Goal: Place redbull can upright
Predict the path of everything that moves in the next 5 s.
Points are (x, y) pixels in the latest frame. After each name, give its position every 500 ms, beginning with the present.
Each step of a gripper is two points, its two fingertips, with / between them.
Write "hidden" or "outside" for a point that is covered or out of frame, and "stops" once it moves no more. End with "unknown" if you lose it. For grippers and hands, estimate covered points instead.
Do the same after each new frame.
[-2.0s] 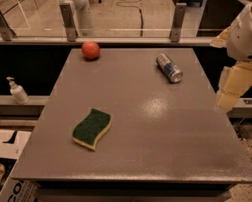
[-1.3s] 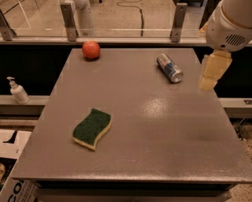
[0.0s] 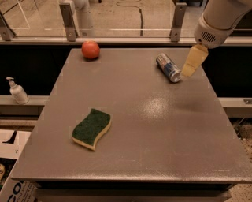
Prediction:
robot gripper: (183, 78)/(199, 35) (180, 74)/(203, 38) (178, 70)/(207, 41) (172, 61)/(210, 46) (167, 56)/(207, 48) (163, 53)/(206, 50) (157, 53)/(201, 52) (152, 56)/(196, 54) (147, 62)/(192, 58) (143, 68)/(188, 61) (143, 72)/(185, 64)

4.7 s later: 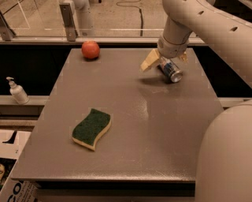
blue and silver Red Bull can: (169, 68) (169, 68) (169, 68) (166, 68) (166, 67) (168, 63) (171, 58) (172, 55) (169, 52) (166, 51) (163, 50)
robot gripper: (142, 70)/(186, 62) (144, 73)/(185, 65) (147, 76)/(183, 69) (156, 75)/(177, 69) (159, 74)/(175, 68) (161, 71)/(175, 65) (164, 66)/(176, 60) (165, 62)/(175, 56) (162, 61)/(172, 54) (160, 59)/(169, 53) (156, 58)/(165, 52)

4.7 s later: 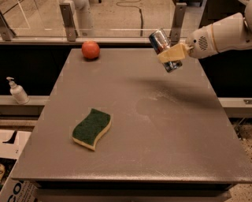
blue and silver Red Bull can: (165, 50) (162, 50) (159, 51) (156, 58) (156, 63) (156, 65) (157, 68) (162, 75) (168, 82) (173, 86) (176, 86)
robot gripper: (159, 59)/(168, 53) (155, 59)/(164, 53) (152, 59)/(159, 53) (149, 66)/(156, 60) (149, 71)/(156, 64) (149, 75)/(157, 66) (150, 79)/(157, 69) (154, 86)/(162, 75) (160, 92)/(168, 80) (165, 97)/(173, 83) (167, 97)/(176, 84)

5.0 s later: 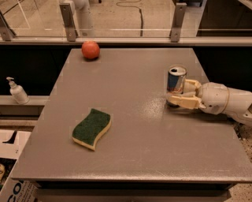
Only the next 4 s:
blue and silver Red Bull can: (176, 86) (182, 87) (187, 88) (189, 88) stops
robot gripper: (167, 97)/(176, 84) (172, 98)/(182, 84) (176, 99)/(186, 84) (179, 102)/(188, 84) (181, 109)/(190, 82) (185, 115)/(192, 78) (193, 119)/(196, 71) (207, 124)/(207, 71) (228, 133)/(226, 73)

